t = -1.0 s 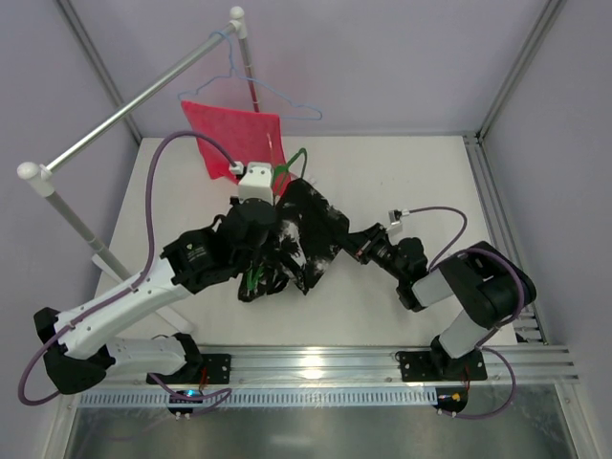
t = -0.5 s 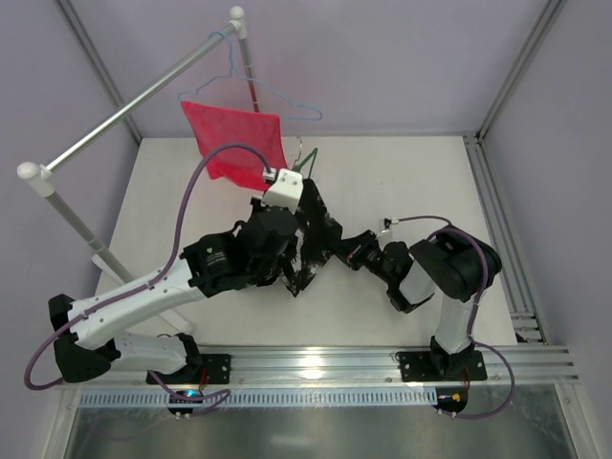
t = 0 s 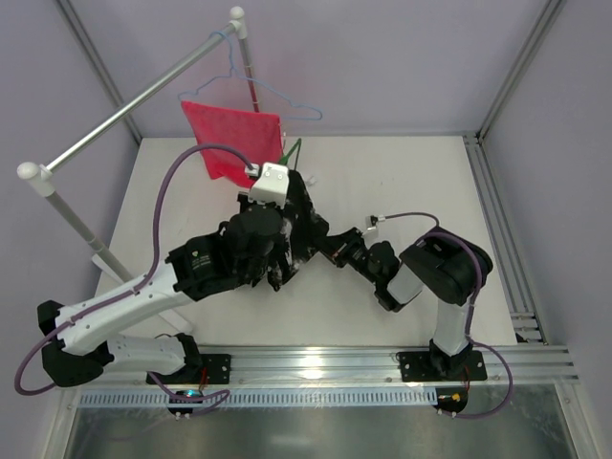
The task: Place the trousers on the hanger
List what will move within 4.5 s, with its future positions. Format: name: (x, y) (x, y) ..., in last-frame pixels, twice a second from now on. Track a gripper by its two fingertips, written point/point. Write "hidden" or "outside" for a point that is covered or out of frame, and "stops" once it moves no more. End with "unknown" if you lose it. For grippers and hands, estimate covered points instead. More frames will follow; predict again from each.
black and white patterned trousers: (283, 232) (269, 243) (257, 240) (233, 243) (211, 235) (193, 220) (192, 215) (185, 203) (178, 196) (177, 194)
green hanger: (274, 204) (260, 207) (236, 203) (216, 205) (192, 195) (172, 175) (170, 168) (168, 161) (162, 155) (162, 153)
robot's left gripper: (268, 196)/(268, 196) (258, 191)/(259, 191) (226, 193)/(226, 193) (218, 194)/(218, 194) (190, 183)/(190, 183) (154, 157)/(154, 157) (162, 162)/(162, 162) (160, 159)/(203, 146) (271, 194)/(303, 201) (281, 227)/(311, 235)
robot's right gripper: (311, 240)/(311, 240) (300, 245)/(300, 245) (296, 233)/(301, 240) (261, 242)/(270, 247) (261, 241)/(280, 246) (301, 225)/(323, 228) (323, 225)/(345, 227) (337, 236)/(361, 238) (379, 236)/(407, 239) (396, 249)/(425, 253)

